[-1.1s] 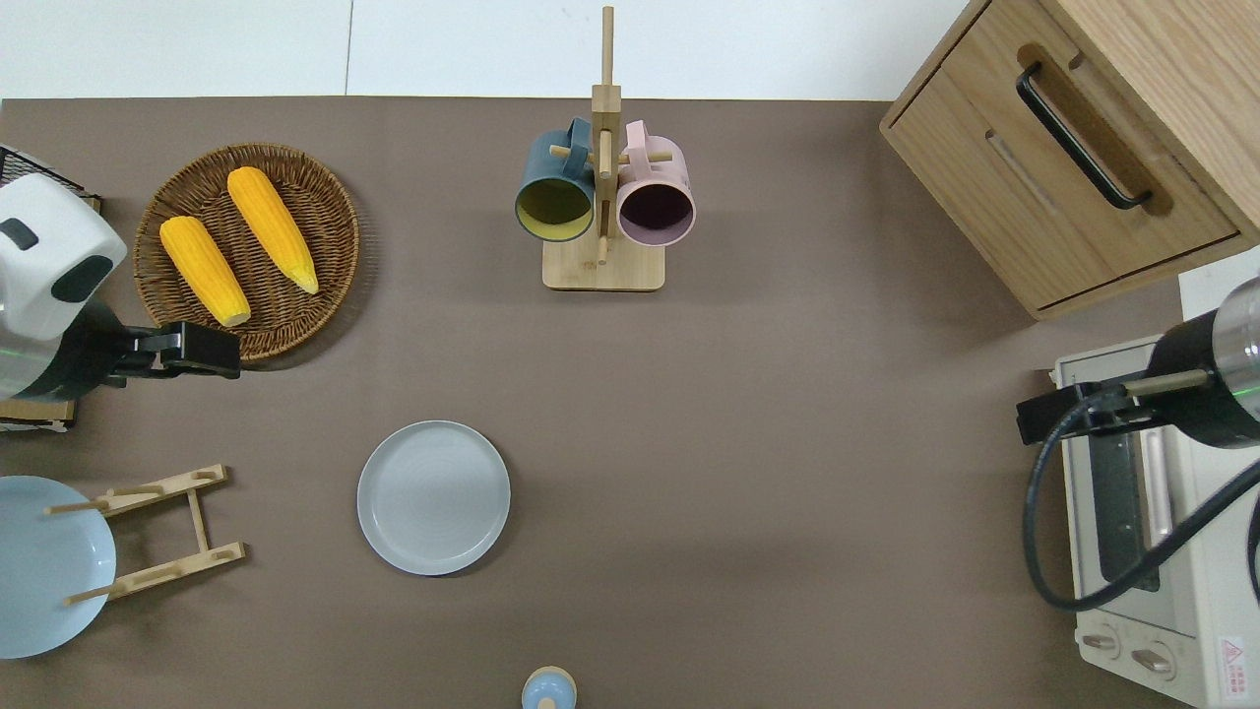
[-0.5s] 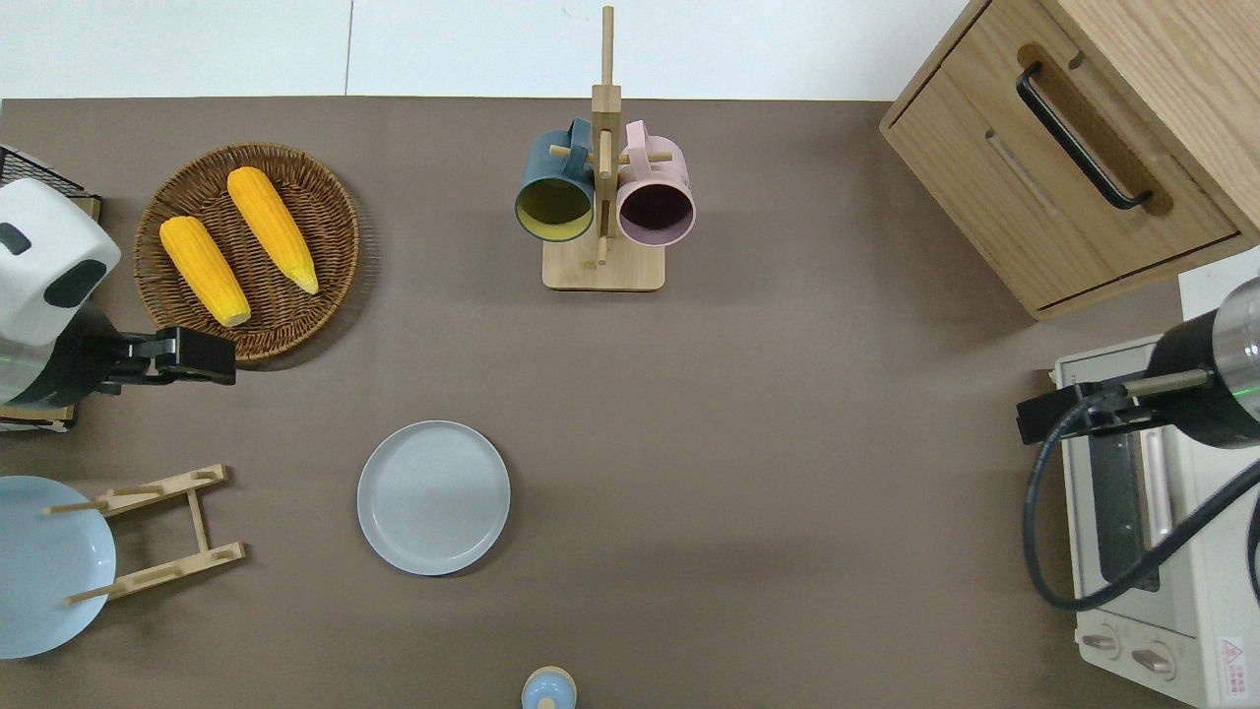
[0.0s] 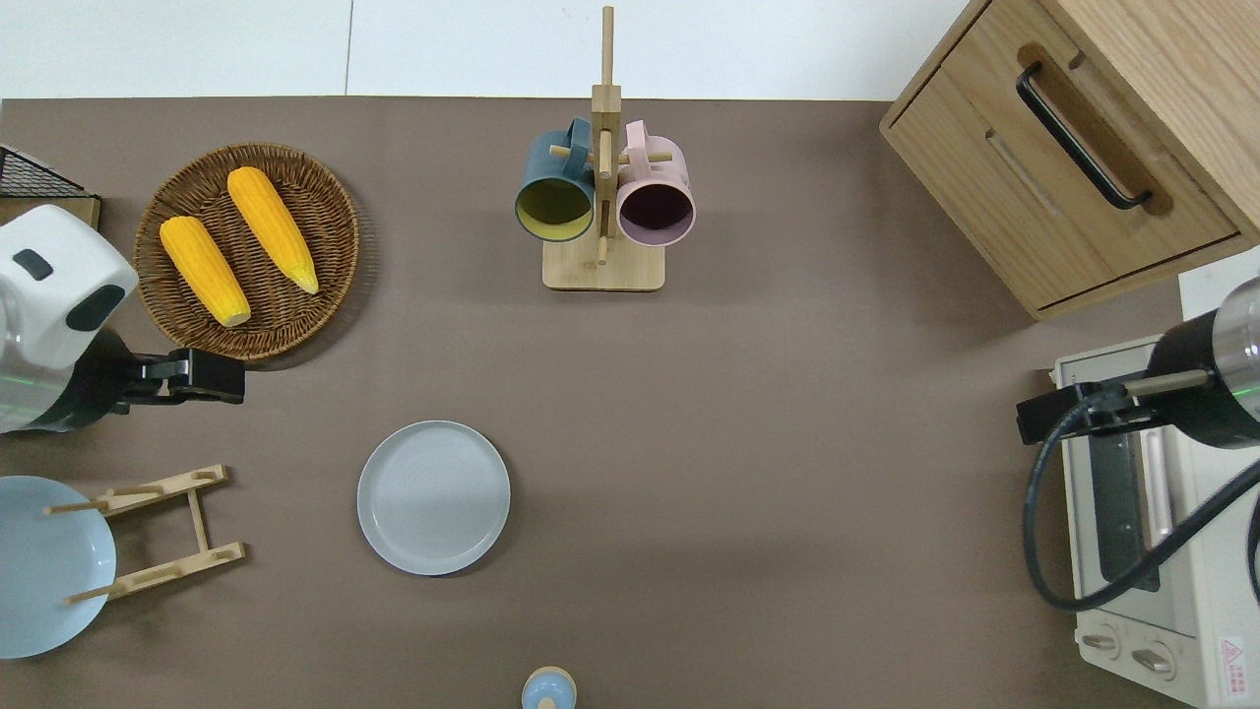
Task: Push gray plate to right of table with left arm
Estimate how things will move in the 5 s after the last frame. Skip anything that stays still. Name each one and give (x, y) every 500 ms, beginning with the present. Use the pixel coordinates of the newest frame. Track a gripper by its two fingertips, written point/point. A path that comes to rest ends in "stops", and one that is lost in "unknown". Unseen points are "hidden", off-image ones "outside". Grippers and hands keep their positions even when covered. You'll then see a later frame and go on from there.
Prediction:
gray plate: (433, 496) (433, 496) (433, 496) (433, 496) (433, 496) (430, 498) (425, 500) (438, 496) (507, 484) (601, 477) (679, 473)
robot's left gripper: (238, 394)/(131, 404) (289, 456)/(195, 468) (331, 492)/(249, 505) (365, 504)/(290, 515) (385, 505)/(317, 516) (368, 507)/(350, 510) (360, 506)/(358, 506) (364, 505)/(363, 505) (441, 502)/(441, 502) (546, 505)/(545, 505) (624, 506)/(624, 506)

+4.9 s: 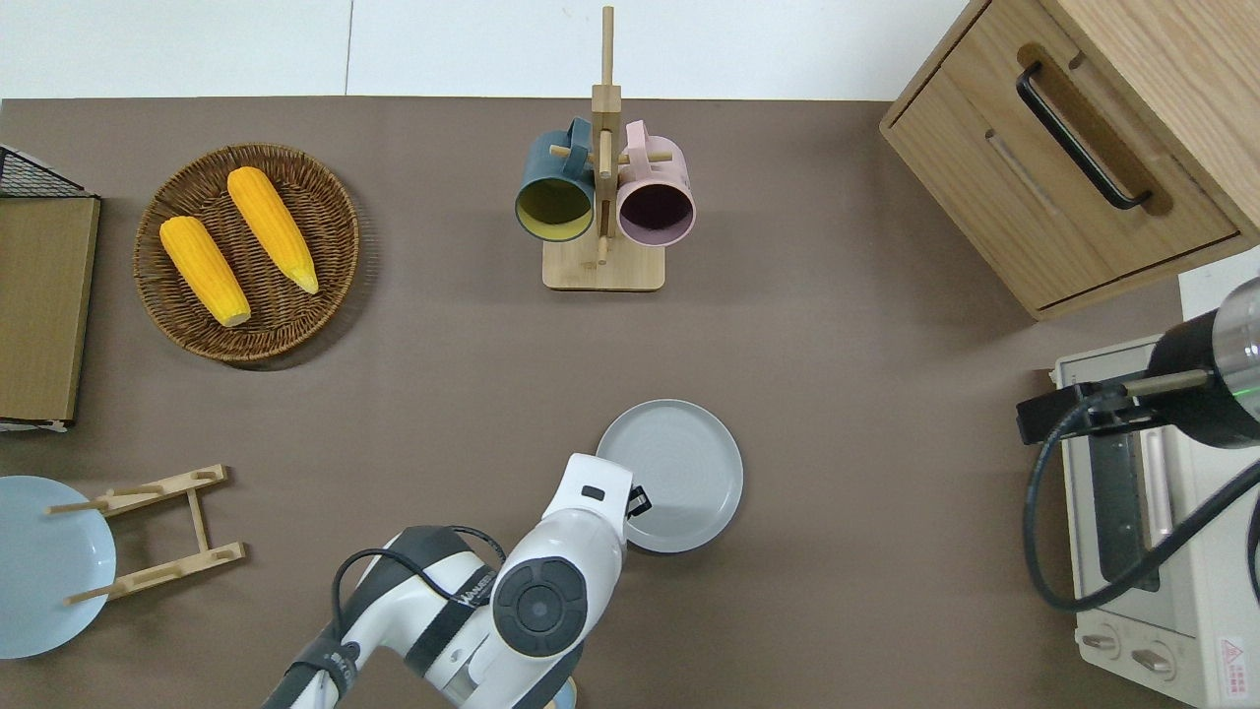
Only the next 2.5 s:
gray plate: (669, 475) (707, 468) stops
robot's left gripper: (605, 507)/(604, 507) (652, 502)/(650, 504) (670, 478)/(622, 506) (639, 452)/(569, 477) (528, 422)/(445, 431) (392, 405)/(299, 407)

